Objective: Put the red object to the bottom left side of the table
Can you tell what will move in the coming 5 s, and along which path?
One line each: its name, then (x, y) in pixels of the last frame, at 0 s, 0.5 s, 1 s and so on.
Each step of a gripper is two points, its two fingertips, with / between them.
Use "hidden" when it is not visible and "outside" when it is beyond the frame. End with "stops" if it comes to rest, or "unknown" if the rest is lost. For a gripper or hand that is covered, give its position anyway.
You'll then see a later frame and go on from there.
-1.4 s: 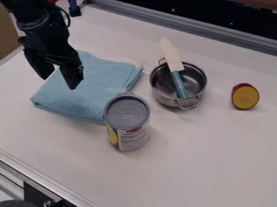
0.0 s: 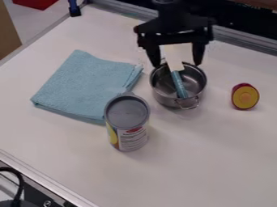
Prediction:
red and yellow toy fruit half: (245, 96) (245, 96) (245, 96) (245, 96) (244, 98) (243, 101) (230, 79) (188, 52) (143, 34) (134, 38) (102, 49)
black robot gripper: (157, 67)/(197, 65) (203, 76)/(242, 71) (224, 85)/(259, 79) (227, 96)/(260, 92) (226, 103)/(257, 99) (224, 107)/(254, 102) (210, 87)/(242, 82) (171, 62)/(201, 57) (128, 44)/(155, 38) (120, 48)/(144, 41) (89, 58)/(116, 53)

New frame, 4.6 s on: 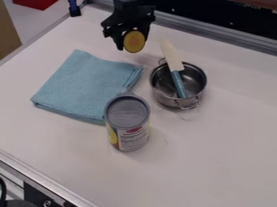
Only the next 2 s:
red and yellow toy fruit half: (134, 40) (93, 51) (58, 89) (45, 127) (51, 133)
black robot gripper: (120, 50)/(144, 44) (81, 61)/(109, 55) (48, 92)/(76, 96) (37, 125)/(63, 135) (44, 127)/(71, 136)

